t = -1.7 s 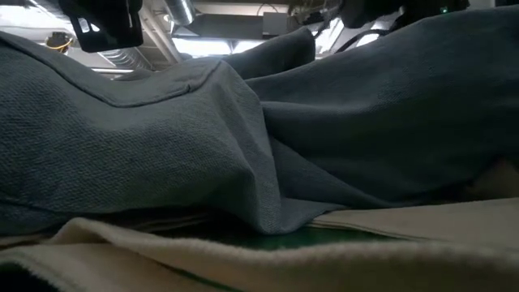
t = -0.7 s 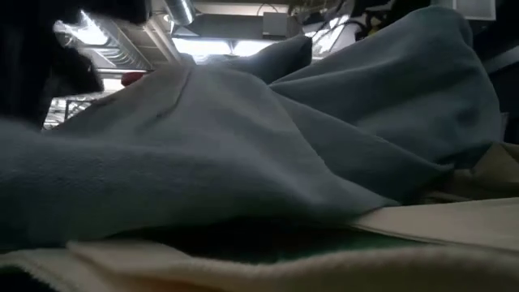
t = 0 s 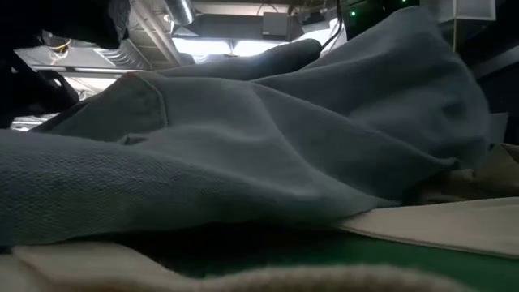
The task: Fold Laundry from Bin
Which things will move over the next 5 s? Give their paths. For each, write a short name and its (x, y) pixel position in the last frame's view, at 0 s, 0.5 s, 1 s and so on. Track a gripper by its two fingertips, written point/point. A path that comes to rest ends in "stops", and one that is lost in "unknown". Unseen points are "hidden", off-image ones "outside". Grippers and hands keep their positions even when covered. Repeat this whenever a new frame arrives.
light blue jeans: (259, 141) (261, 141) (263, 142) (264, 142) (264, 142) (264, 142) (264, 142) (261, 144) (250, 153) (243, 159) (243, 160)
beige garment: (300, 247) (300, 247) (300, 247) (300, 247) (300, 247) (300, 247) (300, 247) (301, 246) (305, 237) (308, 231) (308, 231)
left gripper: (0, 150)/(10, 150) outside outside outside outside (125, 65)/(116, 63) (126, 65)/(118, 63) (125, 63)/(115, 62) (116, 54)/(100, 55) outside outside
right gripper: (410, 18)/(422, 18) (406, 22)/(419, 22) (403, 26)/(417, 26) (396, 30)/(410, 29) (382, 32)/(397, 30) (375, 41)/(397, 36) (401, 49)/(433, 41) (419, 73)/(444, 68) (425, 116)/(440, 114) (429, 140)/(439, 140) (431, 139)/(441, 139)

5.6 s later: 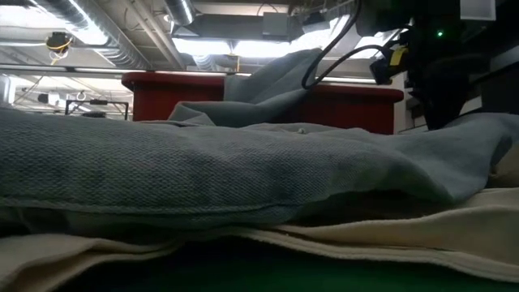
light blue jeans: (242, 161) (242, 161) (242, 161) (242, 161) (242, 162) (238, 156) (227, 139) (217, 121) (231, 131) (233, 143) (231, 150)
beige garment: (308, 232) (308, 232) (308, 232) (308, 232) (308, 232) (313, 231) (326, 228) (338, 224) (341, 222) (345, 222) (349, 223)
right gripper: (431, 143)/(441, 143) (431, 143)/(441, 143) (431, 143)/(441, 143) (431, 143)/(441, 143) (430, 143)/(440, 143) (425, 135)/(435, 134) (412, 115)/(422, 113) (400, 95)/(410, 92) (413, 97)/(433, 95) (424, 103)/(449, 100) (438, 103)/(465, 98)

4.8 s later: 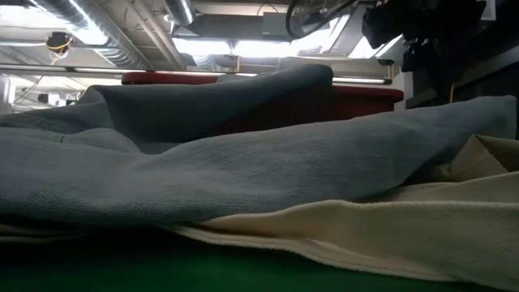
light blue jeans: (231, 150) (231, 150) (231, 150) (231, 150) (231, 150) (231, 150) (231, 150) (232, 151) (239, 150) (247, 150) (251, 149)
left gripper: outside outside outside (312, 2)/(302, 23) (331, 22)/(321, 39) (357, 49)/(347, 60) (357, 49)/(346, 61) (356, 50)/(346, 61) (358, 49)/(348, 66) (361, 48)/(350, 71) (369, 31)/(356, 64)
right gripper: (430, 105)/(456, 101) (451, 99)/(478, 94) (457, 75)/(488, 69) (475, 73)/(496, 66) (461, 84)/(484, 79) (435, 101)/(465, 99) (445, 118)/(472, 116) (453, 125)/(468, 125) (463, 100)/(475, 100) (474, 68)/(484, 68) (481, 49)/(491, 49)

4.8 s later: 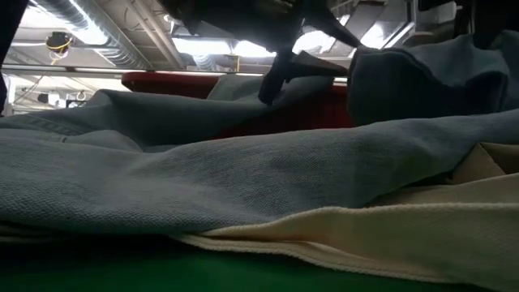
light blue jeans: (251, 149) (251, 149) (252, 149) (253, 147) (254, 145) (256, 142) (256, 143) (255, 146) (251, 150) (245, 154) (240, 159)
left gripper: (362, 48)/(352, 74) (373, 22)/(358, 58) (370, 46)/(350, 70) (376, 28)/(357, 43) (360, 14)/(356, 22) (343, 2)/(338, 8) (342, 15)/(338, 21) (348, 28)/(343, 35) (343, 54)/(337, 60) (335, 83)/(329, 88) (327, 113)/(321, 116)
right gripper: (480, 49)/(490, 49) (479, 49)/(489, 49) (462, 47)/(472, 47) (437, 42)/(446, 40) (441, 34)/(451, 32) (429, 14)/(440, 15) (430, 39)/(455, 43) (440, 51)/(472, 57) (419, 70)/(450, 74) (391, 92)/(418, 94) (362, 113)/(387, 114)

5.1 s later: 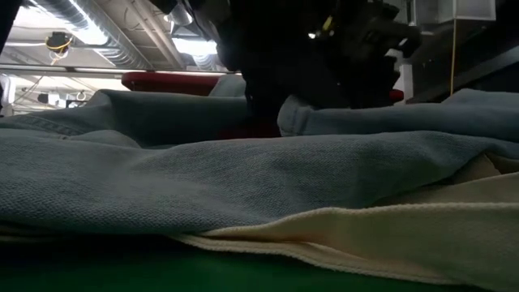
light blue jeans: (239, 160) (239, 160) (239, 160) (247, 154) (258, 144) (257, 144) (256, 145) (252, 147) (257, 143) stops
left gripper: (326, 118)/(319, 122) (334, 118)/(328, 122) (341, 118)/(334, 121) (360, 76)/(354, 80) outside outside outside outside outside (375, 6)/(371, 14) (362, 30)/(359, 37)
right gripper: (357, 118)/(381, 118) (361, 118)/(389, 118) (367, 123)/(384, 122) (402, 81)/(413, 81) outside outside outside outside outside outside (474, 6)/(483, 3)

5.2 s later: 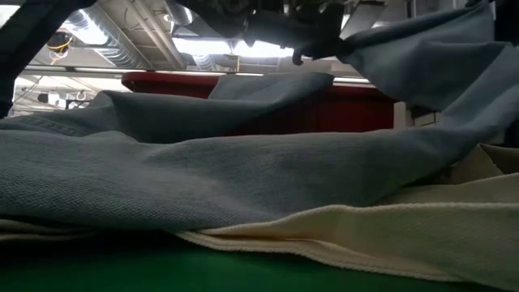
light blue jeans: (255, 145) (253, 148) (253, 148) (253, 148) (253, 148) (253, 146) (251, 146) (236, 142) (239, 128) (239, 139) (249, 147)
beige garment: (350, 226) (350, 226) (350, 226) (350, 226) (350, 226) (328, 211) (320, 206) stops
left gripper: (354, 45)/(350, 52) (344, 59)/(337, 66) (309, 72)/(300, 76) (275, 86)/(262, 85) (217, 130)/(199, 128) (142, 174)/(130, 174) stops
right gripper: (474, 6)/(483, 3) (465, 28)/(478, 24) (470, 28)/(483, 24) (474, 29)/(487, 24) (475, 29)/(488, 24) (490, 28)/(503, 23) (485, 31)/(498, 26) (449, 10)/(459, 11) (448, 5)/(459, 4) (460, 5)/(472, 3) (490, 18)/(502, 16)

